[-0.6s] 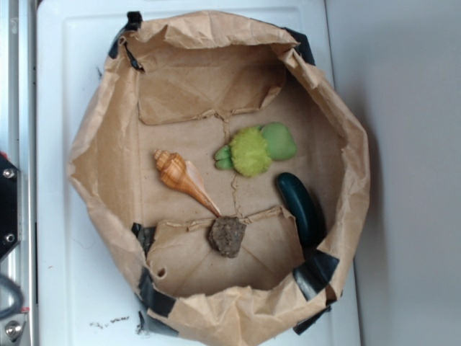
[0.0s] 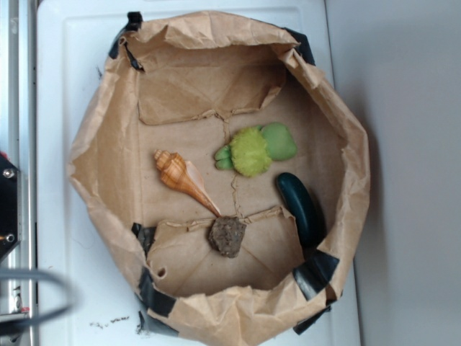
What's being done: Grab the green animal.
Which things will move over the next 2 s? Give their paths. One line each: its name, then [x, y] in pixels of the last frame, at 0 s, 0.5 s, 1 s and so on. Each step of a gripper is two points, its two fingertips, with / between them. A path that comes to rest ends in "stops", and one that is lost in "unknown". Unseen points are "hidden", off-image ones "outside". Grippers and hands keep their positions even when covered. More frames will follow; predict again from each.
black robot gripper: outside [249, 209]/[249, 83] [252, 209]/[252, 90] [233, 202]/[233, 123] [253, 179]/[253, 114]

